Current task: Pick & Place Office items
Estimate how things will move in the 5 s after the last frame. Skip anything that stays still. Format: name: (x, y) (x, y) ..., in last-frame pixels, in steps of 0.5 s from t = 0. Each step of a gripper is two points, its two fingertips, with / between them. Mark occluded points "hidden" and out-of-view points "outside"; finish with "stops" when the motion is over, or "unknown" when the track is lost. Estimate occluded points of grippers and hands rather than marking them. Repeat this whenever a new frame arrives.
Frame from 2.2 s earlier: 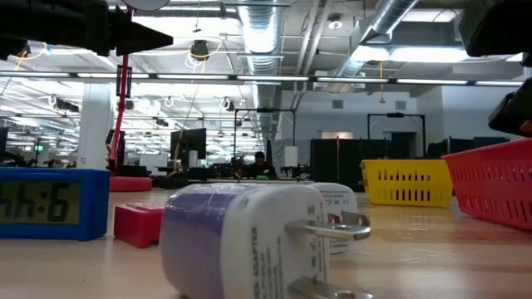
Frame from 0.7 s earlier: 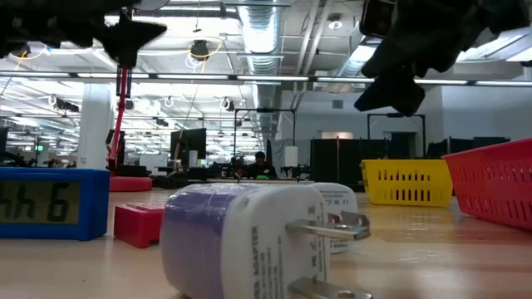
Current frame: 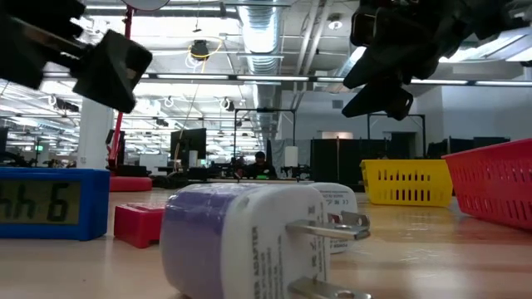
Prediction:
blue digital clock: (50, 204) (40, 204) (52, 204) (188, 76) (248, 34) (261, 23) (273, 12) (352, 24) (447, 43) hidden hidden
robot's left gripper: (134, 102)/(54, 80) (105, 181)/(15, 186) (76, 193)/(41, 197) (192, 75)/(186, 82) (242, 25)/(239, 35) (249, 2)/(247, 12) outside/(248, 7) outside/(244, 3) (211, 1)/(205, 7) (200, 29)/(198, 29) (201, 32)/(200, 33)
robot's right gripper: (345, 88)/(345, 114) (350, 86)/(348, 113) (350, 86)/(348, 113) (315, 29)/(320, 69) (294, 27)/(302, 79) (273, 5)/(274, 69) outside/(248, 17) outside (371, 44)/(371, 53) outside outside

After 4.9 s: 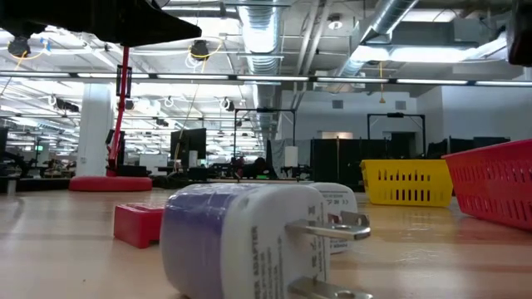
robot's left gripper: (201, 32)/(200, 33) (201, 32)/(200, 33) (201, 33)/(199, 34) (200, 41)/(198, 42) (200, 41)/(198, 42) (200, 41)/(198, 42) (200, 41)/(198, 42) (201, 30)/(186, 15) (209, 59)/(174, 38) (220, 98)/(170, 82) (221, 89)/(178, 76)
robot's right gripper: outside outside outside outside outside outside outside outside (431, 73)/(434, 92) (395, 82)/(405, 99) (396, 78)/(405, 96)

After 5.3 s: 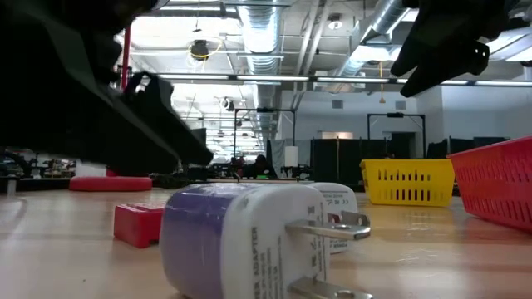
red rectangular clock: (163, 224) (169, 202) (170, 208) (169, 222) (208, 139) (250, 97) (258, 92) (254, 95) (267, 105) (349, 102) (484, 65)
robot's left gripper: (216, 150)/(185, 155) (207, 190)/(178, 208) (176, 218)/(132, 246) (178, 229)/(145, 247) (204, 141)/(188, 139) (232, 112)/(235, 89) (238, 105)/(242, 80) (237, 105)/(241, 79) (243, 98)/(243, 68) (248, 95)/(238, 57) (254, 98)/(246, 67)
robot's right gripper: (395, 76)/(404, 94) (395, 73)/(404, 92) (393, 70)/(402, 91) (386, 58)/(396, 84) (356, 22)/(356, 47) (298, 52)/(296, 47) (264, 85)/(265, 74) (260, 95)/(260, 92) (269, 105)/(269, 103) (310, 120)/(309, 119) outside

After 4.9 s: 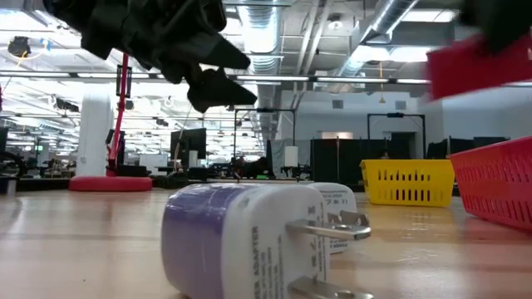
red rectangular clock: (484, 65) hidden (530, 95) hidden hidden hidden hidden hidden hidden hidden hidden
robot's left gripper: (254, 99)/(247, 68) (260, 83)/(252, 51) (260, 84)/(251, 52) (258, 89)/(249, 58) (258, 89)/(249, 58) (258, 89)/(249, 58) (258, 89)/(249, 58) (257, 90)/(248, 59) (252, 97)/(239, 68) (220, 108)/(173, 94) (205, 134)/(161, 125)
robot's right gripper: (468, 64)/(464, 69) outside outside outside outside outside outside outside (476, 92)/(471, 117) (337, 55)/(360, 102) (311, 100)/(352, 127)

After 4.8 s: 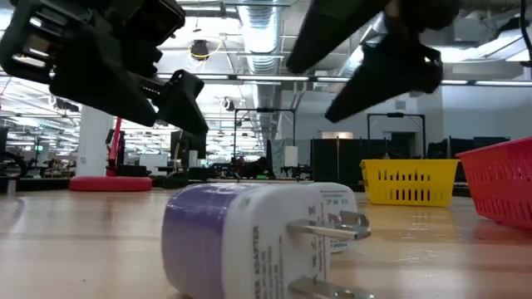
teal and white power adapter: (322, 218) (322, 218) (322, 218) (322, 218) (331, 176) (310, 48) (293, 36) (277, 54) (236, 20) (225, 16) (218, 11)
robot's left gripper: (205, 131)/(158, 123) (198, 143)/(153, 135) (199, 142)/(153, 134) (199, 142)/(153, 134) (204, 135)/(160, 125) (241, 29)/(210, 41) (233, 41)/(211, 64) (246, 40)/(237, 58) (255, 19)/(239, 31) (248, 19)/(239, 25) (245, 16)/(234, 19)
robot's right gripper: (304, 76)/(336, 120) (299, 168)/(359, 183) (273, 189)/(339, 200) (292, 248)/(346, 241) (330, 201)/(347, 199) (319, 22)/(330, 37) (296, 83)/(300, 94) (280, 44)/(280, 67) (235, 19)/(235, 48) (231, 12)/(231, 40) (235, 7)/(232, 48)

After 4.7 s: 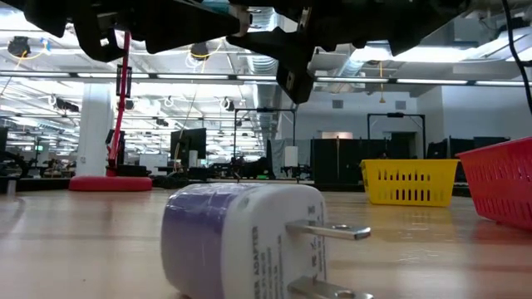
teal and white power adapter: (225, 17) (213, 8) hidden hidden (203, 1) hidden hidden (274, 11) (308, 49) (363, 112) (392, 156)
robot's left gripper: (248, 17)/(238, 22) (242, 14)/(231, 18) (217, 7)/outside (215, 2)/outside (219, 3)/outside (219, 1)/outside (218, 4)/outside (224, 20)/outside (230, 55)/(211, 25) (227, 69)/(208, 42) (226, 72)/(207, 47)
robot's right gripper: (231, 10)/(230, 40) outside/(232, 44) (264, 49)/(267, 62) outside outside outside outside (224, 6)/(227, 8) (345, 91)/(348, 95) (389, 127)/(393, 129) (388, 155)/(392, 156)

